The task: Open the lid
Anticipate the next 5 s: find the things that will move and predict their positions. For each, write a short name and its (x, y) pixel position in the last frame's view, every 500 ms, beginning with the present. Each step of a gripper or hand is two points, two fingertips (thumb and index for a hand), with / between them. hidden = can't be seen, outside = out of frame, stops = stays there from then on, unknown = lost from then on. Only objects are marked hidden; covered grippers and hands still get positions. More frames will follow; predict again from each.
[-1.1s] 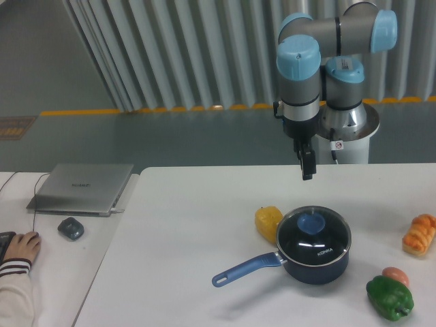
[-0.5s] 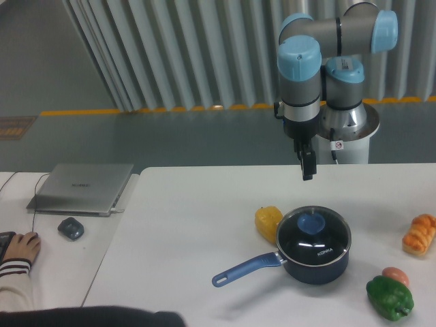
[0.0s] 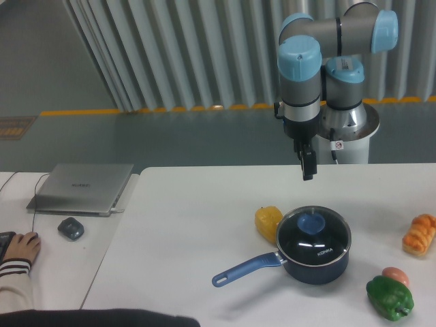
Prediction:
glass lid with blue knob: (313, 235) (313, 234) (313, 235) (313, 235) (313, 235) (313, 235) (314, 234) (314, 234) (314, 233) (313, 232) (310, 226)
robot gripper: (308, 179)/(313, 173) (310, 186)/(316, 179) (314, 202)/(320, 194) (315, 220)/(320, 211) (307, 232)/(313, 218) (305, 233)/(316, 218) (305, 232)/(317, 217) (306, 231)/(315, 217) (308, 229)/(315, 216) (307, 228)/(314, 215) (304, 221)/(310, 209)

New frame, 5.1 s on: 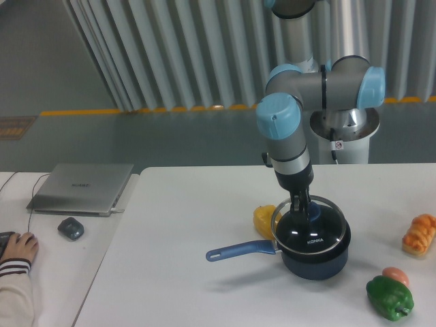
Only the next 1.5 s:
glass lid with blue knob: (309, 224) (306, 212) (304, 200) (310, 193)
robot gripper: (303, 219)/(309, 208) (302, 209)/(308, 198) (302, 200)/(306, 188) (309, 191)/(312, 179)
hand on the left: (12, 236)/(26, 233) (6, 249)/(15, 245) (1, 261)/(5, 258) (0, 274)/(3, 269)

